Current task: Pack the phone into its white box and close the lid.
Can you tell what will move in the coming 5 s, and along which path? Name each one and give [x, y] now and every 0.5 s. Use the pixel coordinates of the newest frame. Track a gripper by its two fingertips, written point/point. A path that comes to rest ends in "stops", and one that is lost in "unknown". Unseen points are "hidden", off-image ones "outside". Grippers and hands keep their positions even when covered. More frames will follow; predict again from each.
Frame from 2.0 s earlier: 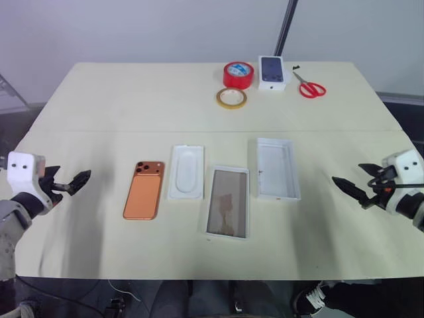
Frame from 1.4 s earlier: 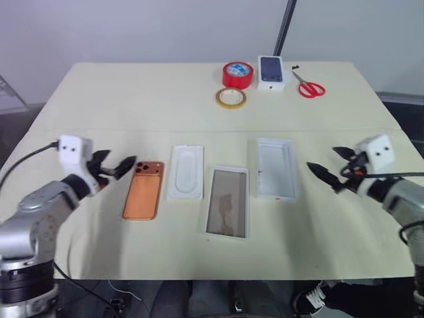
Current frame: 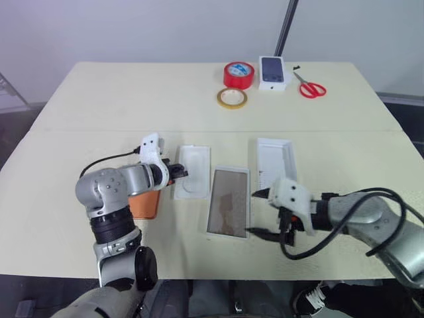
white insert tray: [193, 172] [187, 162] [181, 148] [194, 154] [206, 159] [214, 163] [211, 164] [213, 164] [217, 164] [221, 165] [221, 165]
white box base with brown interior: [229, 202] [229, 192] [229, 176] [225, 172] [222, 168] [220, 166] [217, 166] [219, 166] stops
left gripper: [188, 174]/[184, 170] [181, 164]/[177, 160] [172, 150]/[169, 146] [185, 153]/[182, 151] [198, 155]/[195, 156] [215, 150]/[200, 150] [183, 150]/[161, 150] [174, 180]/[157, 161] [174, 180]/[157, 161] [174, 180]/[156, 162] [174, 184]/[156, 165]
right gripper: [245, 229]/[252, 195] [237, 223]/[241, 204] [229, 209]/[231, 205] [235, 198]/[240, 185] [241, 187]/[249, 165] [245, 180]/[254, 153] [234, 158]/[235, 155] [209, 161]/[211, 158] [212, 163]/[213, 160] [215, 166]/[216, 162] [208, 157]/[209, 154]

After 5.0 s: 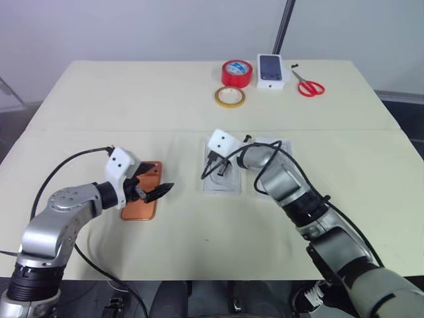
orange phone: [144, 190] [144, 190] [144, 190] [140, 191] [150, 191] [160, 188] [160, 189] [162, 187] [170, 148] [205, 158] [226, 165]
white insert tray: [221, 165] [221, 165] [221, 166] [221, 168] [223, 169] [223, 169] [223, 169] [223, 169] [229, 169] [226, 169] [225, 169]
white box base with brown interior: [221, 166] [221, 166] [221, 167] [221, 170] [223, 170] [223, 170] [223, 170] [223, 170] [229, 170] [226, 170] [225, 170]
left gripper: [174, 184]/[156, 165] [175, 185]/[156, 167] [175, 182]/[156, 164] [132, 186]/[113, 188] [159, 189]/[140, 193] [174, 190]/[157, 194] [168, 189]/[159, 193] [163, 188]/[159, 191] [170, 148]/[166, 152] [205, 158]/[201, 161] [223, 164]/[220, 167]
right gripper: [208, 157]/[209, 154] [222, 185]/[223, 182] [217, 174]/[218, 170] [182, 176]/[182, 172] [170, 191]/[171, 187] [174, 191]/[175, 187] [174, 192]/[175, 188] [176, 191]/[177, 187] [223, 154]/[225, 152] [251, 159]/[252, 157] [265, 161]/[267, 159]

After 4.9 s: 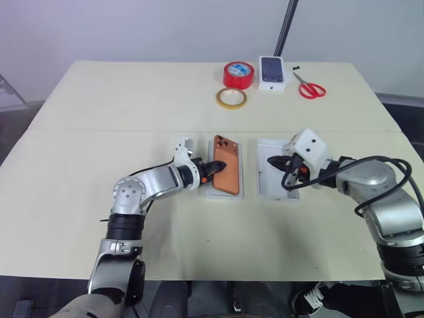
orange phone: [226, 165] [225, 167] [224, 169] [234, 172] [251, 177] [268, 182] stops
white box base with brown interior: [225, 170] [225, 170] [225, 170] [235, 173] [251, 177] [268, 182] stops
white box lid with orange phone picture: [278, 169] [278, 169] [278, 169] [286, 171] [300, 173] [313, 176] [316, 177] [316, 174] [289, 146] [245, 164] [254, 172]
left gripper: [227, 164]/[223, 167] [209, 167]/[206, 169] [191, 170]/[188, 172] [208, 174]/[206, 176] [226, 178]/[224, 180] [244, 181]/[242, 183] [225, 183]/[223, 185] [219, 190]/[217, 192] [205, 175]/[203, 177] [211, 166]/[209, 168] [246, 170]/[244, 172]
right gripper: [267, 161]/[268, 159] [258, 163]/[259, 161] [249, 166]/[250, 163] [253, 177]/[255, 174] [271, 183]/[273, 180] [289, 189]/[291, 186] [295, 186]/[310, 174] [298, 181]/[306, 178] [274, 151]/[277, 153] [234, 158]/[237, 160] [273, 158]/[276, 161]

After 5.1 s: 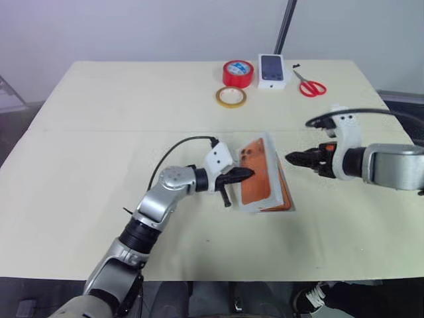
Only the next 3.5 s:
white box lid with orange phone picture: [259, 173] [256, 173] [256, 174] [263, 176] [271, 177] [275, 178] [276, 180] [271, 180]
left gripper: [254, 172]/[252, 174] [232, 167]/[230, 169] [225, 173]/[223, 175] [236, 177]/[234, 179] [247, 181]/[245, 183] [254, 180]/[252, 182] [256, 161]/[255, 163] [249, 164]/[247, 166]
right gripper: [285, 157]/[288, 160] [281, 162]/[283, 162] [279, 167]/[280, 165] [283, 173]/[285, 171] [288, 179]/[289, 177] [291, 183]/[293, 181] [293, 183]/[294, 180] [282, 192]/[284, 190]

